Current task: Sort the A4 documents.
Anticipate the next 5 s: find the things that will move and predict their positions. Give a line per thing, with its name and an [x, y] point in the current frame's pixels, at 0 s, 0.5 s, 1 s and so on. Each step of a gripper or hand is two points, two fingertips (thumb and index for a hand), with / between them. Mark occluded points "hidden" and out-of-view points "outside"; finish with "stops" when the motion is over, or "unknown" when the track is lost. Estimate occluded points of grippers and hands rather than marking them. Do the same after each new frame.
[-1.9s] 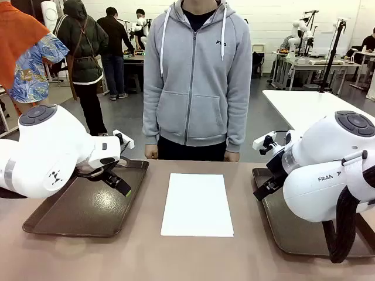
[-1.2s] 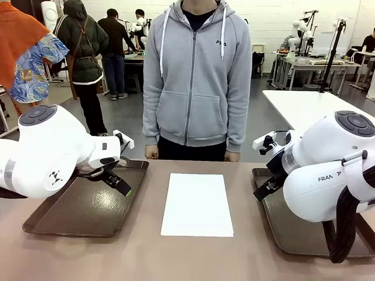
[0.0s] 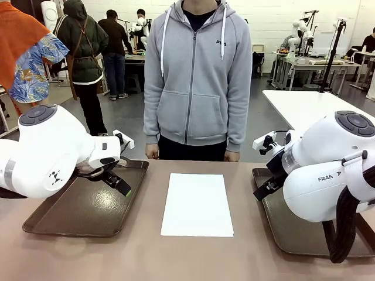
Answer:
white A4 sheet: [197, 204] [197, 204] [197, 204] [197, 204] [197, 204] [197, 204] [197, 204] [197, 204] [197, 204] [195, 202] [190, 200]
hand on the left: [156, 158]/[151, 159] [156, 158]/[151, 159] [156, 158]/[151, 159] [156, 158]/[151, 159] [156, 158]/[151, 159] [156, 158]/[151, 159] [158, 160]/[152, 161] [168, 168]/[159, 169] [177, 176]/[166, 177] [176, 176]/[166, 177] [167, 172]/[162, 173]
hand on the right: [226, 160]/[231, 162] [226, 160]/[231, 162] [226, 160]/[231, 162] [226, 160]/[231, 162] [226, 160]/[232, 162] [227, 161]/[232, 162] [226, 162]/[232, 164] [220, 166]/[229, 170] [214, 170]/[226, 177] stops
robot's left gripper: [128, 195]/[110, 181] [119, 180]/[98, 169] [89, 153]/[71, 146] [73, 146]/[57, 142] [70, 138]/[54, 133] stops
robot's right gripper: [276, 185]/[255, 198] [291, 167]/[268, 177] [338, 133]/[315, 141] [347, 124]/[325, 133] [347, 128]/[326, 137] stops

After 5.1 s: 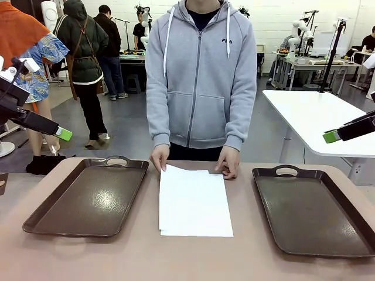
white A4 sheet: [189, 199] [197, 146] [204, 134] [204, 131] [198, 125] [199, 122] [199, 121] [199, 119] [199, 118] [205, 124] [209, 129]
hand on the left: [165, 170]/[161, 173] [173, 132]/[168, 135] [179, 125]/[173, 126] [180, 124]/[175, 126] [177, 121]/[172, 124] [176, 119]/[172, 123] [177, 119]/[174, 123] [177, 118]/[176, 122] [178, 118]/[179, 122] [127, 137]/[117, 147] [110, 146]/[97, 159]
hand on the right: [216, 170]/[225, 177] [222, 126]/[229, 138] [223, 125]/[230, 129] [224, 124]/[231, 128] [222, 121]/[225, 126] [222, 119]/[220, 124] [223, 117]/[220, 123] [224, 116]/[220, 122] [226, 115]/[219, 121] [229, 120]/[232, 124] [231, 123]/[239, 126]

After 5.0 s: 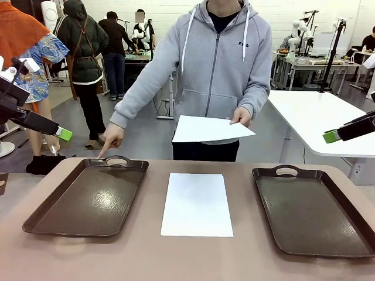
white A4 sheet: [209, 129] [204, 129] [200, 127] [201, 129] [200, 128] [198, 127] [197, 126] [197, 126] [198, 126] stops
hand on the left: [110, 146]/[97, 159] [109, 146]/[96, 159] [106, 147]/[93, 160] [105, 148]/[92, 161] [104, 148]/[91, 161] [104, 148]/[90, 162] [103, 148]/[89, 162] [104, 148]/[90, 162] stops
hand on the right: [231, 123]/[239, 126] [228, 122]/[236, 125] [222, 121]/[231, 124] [221, 121]/[230, 124] [220, 121]/[229, 123] [219, 120]/[228, 123] [219, 120]/[228, 122] [219, 120]/[228, 122] stops
robot's left gripper: [70, 138]/[54, 132] [70, 138]/[54, 132] [70, 138]/[54, 132] [80, 140]/[65, 140] [122, 133]/[105, 145] [149, 113]/[138, 134] [160, 108]/[153, 132] [173, 112]/[168, 139] [177, 111]/[173, 139] [184, 116]/[181, 140] [187, 124]/[185, 131]

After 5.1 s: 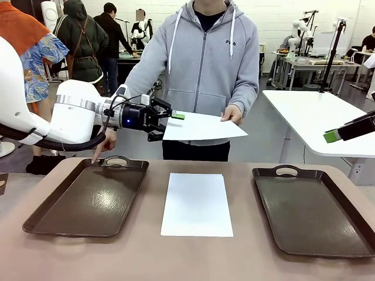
white A4 sheet: [201, 126] [201, 126] [200, 130] [194, 135] [188, 137] [186, 144] [159, 160] [136, 171] [124, 176] [115, 181] [106, 188]
hand on the right: [221, 121]/[231, 123] [221, 121]/[231, 123] [222, 122]/[230, 125] [221, 132]/[227, 136] [224, 152]/[231, 155] [230, 159]/[235, 162] [231, 160]/[237, 162] [232, 160]/[238, 162] [231, 160]/[236, 162] stops
robot's left gripper: [186, 124]/[185, 131] [185, 126]/[185, 127] [185, 126]/[185, 127] [184, 127]/[184, 127] [184, 127]/[184, 127] [184, 128]/[184, 128] [155, 147]/[155, 147] [130, 159]/[130, 159] [112, 164]/[112, 164] [108, 168]/[108, 168] [93, 176]/[93, 176]

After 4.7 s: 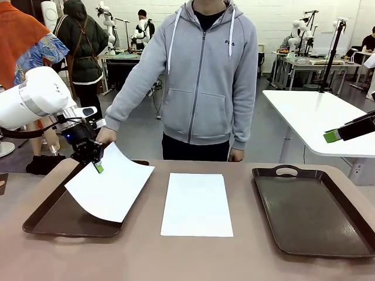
white A4 sheet: [111, 184] [103, 190] [102, 191] [102, 191] [102, 192] [100, 192] [99, 193] stops
hand on the left: [106, 147]/[94, 161] [105, 147]/[93, 160] [105, 148]/[93, 160] [106, 148]/[93, 160] [106, 147]/[94, 160] [106, 147]/[94, 158] [107, 146]/[94, 157] [136, 146]/[128, 153] [158, 148]/[155, 152] [162, 152]/[160, 156] [162, 153]/[159, 157]
robot's left gripper: [102, 173]/[101, 173] [92, 176]/[91, 177] [89, 179]/[89, 179] [90, 184]/[90, 184] [89, 181]/[88, 181] [93, 179]/[82, 181] [92, 179]/[75, 181] [92, 177]/[71, 179] [96, 174]/[73, 177] stops

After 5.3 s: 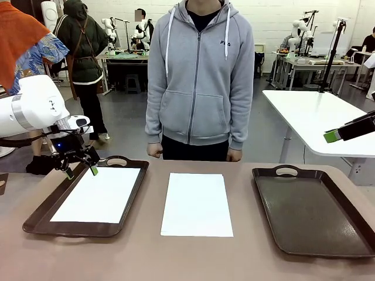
hand on the left: [161, 153]/[158, 157] [161, 153]/[158, 158] [161, 153]/[158, 158] [161, 153]/[158, 158] [160, 153]/[157, 158] [160, 154]/[157, 158] [160, 154]/[157, 158] [163, 153]/[159, 157] [172, 155]/[161, 158] [179, 176]/[166, 176] [171, 174]/[163, 174]
hand on the right: [228, 159]/[233, 162] [227, 160]/[233, 162] [228, 160]/[233, 162] [228, 160]/[233, 162] [228, 160]/[233, 162] [228, 160]/[233, 162] [228, 160]/[233, 162] [226, 159]/[232, 161] [216, 153]/[220, 156] [216, 164]/[220, 173] [216, 166]/[218, 173]
robot's left gripper: [95, 175]/[72, 178] [107, 140]/[84, 144] [95, 95]/[78, 101] [95, 106]/[84, 105] [108, 114]/[98, 106] [111, 123]/[102, 113] stops

